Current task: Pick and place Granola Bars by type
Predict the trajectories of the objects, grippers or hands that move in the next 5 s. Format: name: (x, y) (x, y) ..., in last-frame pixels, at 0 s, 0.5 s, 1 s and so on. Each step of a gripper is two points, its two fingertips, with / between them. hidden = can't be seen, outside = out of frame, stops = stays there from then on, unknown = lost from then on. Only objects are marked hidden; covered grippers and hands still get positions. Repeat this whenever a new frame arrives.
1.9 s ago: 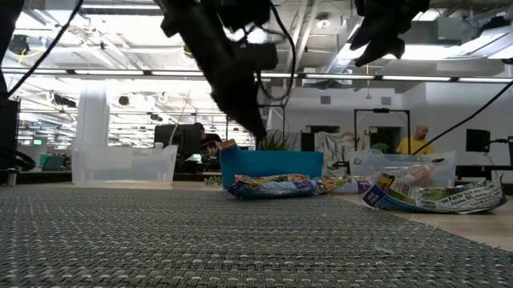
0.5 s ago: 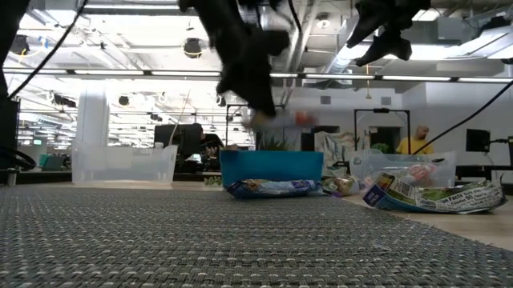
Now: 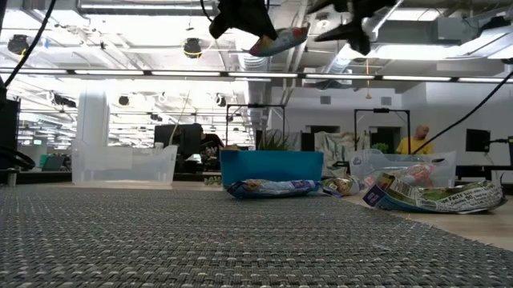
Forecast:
red and orange granola bar: (280, 42) (273, 39) (270, 38) (272, 39) (303, 71) (364, 90) (402, 122) (400, 163) (400, 170) stops
robot's left gripper: (274, 39)/(275, 39) (279, 30)/(279, 30) (279, 29)/(280, 29) (279, 30)/(281, 28) (271, 38)/(282, 28) (269, 41)/(280, 29) (268, 42)/(279, 31) (266, 50)/(276, 38) (260, 146)/(270, 142) (262, 179)/(273, 178) (254, 194)/(265, 195)
robot's right gripper: (309, 16)/(315, 40) (278, 20)/(284, 44) (281, 31)/(281, 32) (282, 32)/(282, 32) (301, 58)/(301, 58) (389, 94)/(389, 94) (404, 98)/(407, 98) (376, 93)/(386, 96) (373, 62)/(380, 73) (371, 65)/(378, 75) (369, 63)/(376, 74)

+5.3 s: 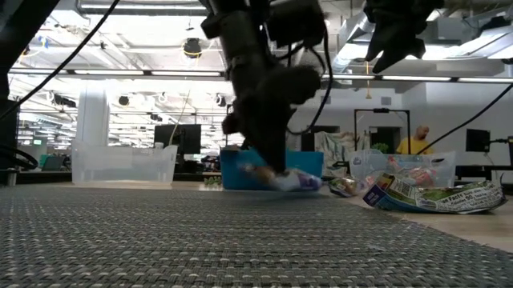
blue and purple granola bar: (281, 178) (262, 133) (194, 135) (127, 137) (101, 148) (104, 164) (106, 174) stops
blue and green granola bar: (435, 196) (435, 196) (435, 196) (435, 196) (435, 196) (435, 196) (435, 195) (436, 194) (388, 164) (271, 68) (258, 45)
robot's left gripper: (277, 173)/(278, 172) (263, 126)/(263, 126) (193, 86)/(193, 86) (130, 115)/(130, 115) (117, 129)/(127, 131) (178, 79)/(188, 71) (207, 31)/(212, 16) (209, 20)/(210, 2) (207, 23)/(209, 5) (209, 30)/(213, 12) (228, 24)/(232, 4)
robot's right gripper: (367, 62)/(374, 73) (366, 62)/(372, 72) (365, 61)/(370, 70) (354, 54)/(359, 63) (359, 56)/(362, 64) (409, 87)/(398, 96) (446, 140)/(428, 147) (499, 203)/(468, 202) (447, 187)/(445, 188) (253, 62)/(254, 66) (227, 26)/(227, 29)

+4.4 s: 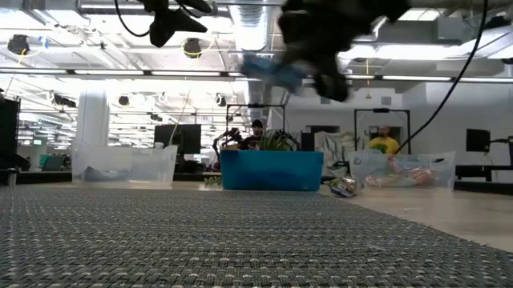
blue and green granola bar: (273, 72) (260, 50) (247, 28) (240, 18) (240, 26) (241, 26) (212, 52) (156, 91) (130, 110) (140, 154) (144, 171)
robot's left gripper: (207, 29)/(211, 12) (226, 21)/(230, 1) (237, 27)/(241, 7) (235, 34)/(240, 15) (229, 46)/(235, 28) (232, 38)/(233, 35) (222, 59)/(222, 59) (152, 90)/(152, 90) (126, 96)/(131, 97) (143, 95)/(157, 91) (206, 36)/(209, 21)
robot's right gripper: (283, 81)/(284, 85) (227, 28)/(228, 32) (224, 13)/(224, 17) (221, 7)/(221, 9) (221, 12)/(222, 14) (222, 13)/(222, 15) (232, 37)/(237, 51) (252, 67)/(262, 85) (271, 82)/(280, 97) (324, 90)/(329, 100) (354, 144)/(370, 148)

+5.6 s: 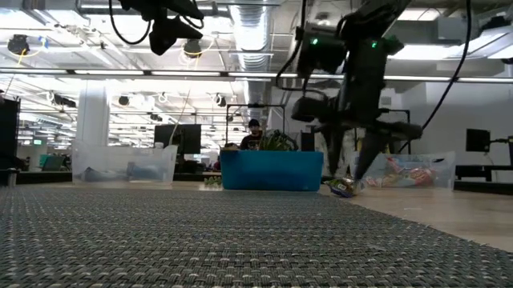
blue and green granola bar: (344, 187) (334, 188) (306, 127) (280, 70) (263, 34) (246, 12) (230, 42) (205, 79) (168, 124) (137, 161) (135, 162)
robot's left gripper: (203, 36)/(204, 19) (199, 37)/(199, 20) (199, 39)/(200, 23) (201, 43)/(204, 28) (233, 14)/outside (247, 17)/outside (249, 15)/(250, 13) (191, 78)/(192, 77) (130, 85)/(131, 85) (129, 92)/(141, 91) (145, 35)/(152, 20)
robot's right gripper: (338, 175)/(360, 179) (329, 196)/(348, 200) (318, 175)/(320, 176) (278, 69)/(278, 69) (249, 13)/(249, 14) (244, 2)/(244, 2) (244, 2)/(246, 6) (293, 46)/(301, 58) (317, 61)/(322, 67) (323, 65)/(327, 69) (349, 46)/(352, 61)

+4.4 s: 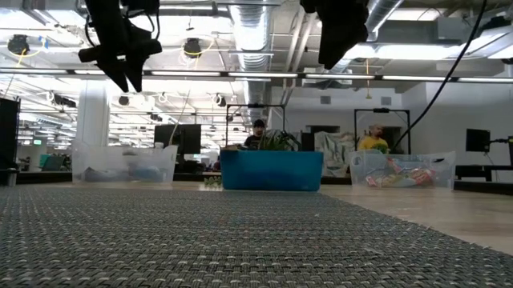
blue and green granola bar: (138, 161) (136, 162) (135, 162) (134, 163) (133, 163) (129, 169) stops
robot's left gripper: (129, 92)/(139, 91) (144, 46)/(153, 35) (119, 37)/(126, 17) (125, 30)/(124, 8) (121, 18)/outside (128, 26)/(113, 2) (137, 40)/(125, 16) (136, 46)/(122, 23) (135, 55)/(120, 31) (135, 61)/(120, 36) (135, 62)/(120, 37)
robot's right gripper: (323, 65)/(328, 70) (341, 50)/(343, 62) (360, 42)/(365, 59) (361, 13)/(358, 30) outside/(391, 13) outside/(397, 9) outside outside outside outside outside

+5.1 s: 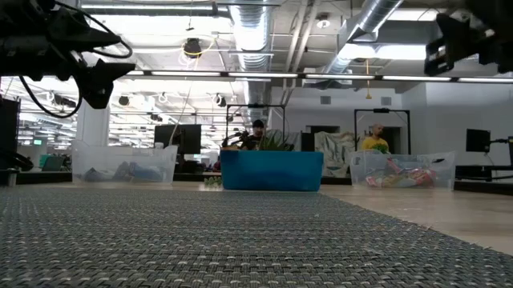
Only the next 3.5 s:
robot's left gripper: (135, 66)/(120, 41) (135, 77)/(123, 53) (136, 81)/(126, 58) stops
robot's right gripper: (465, 1)/(440, 15) (446, 42)/(426, 54) (438, 46)/(422, 60) stops

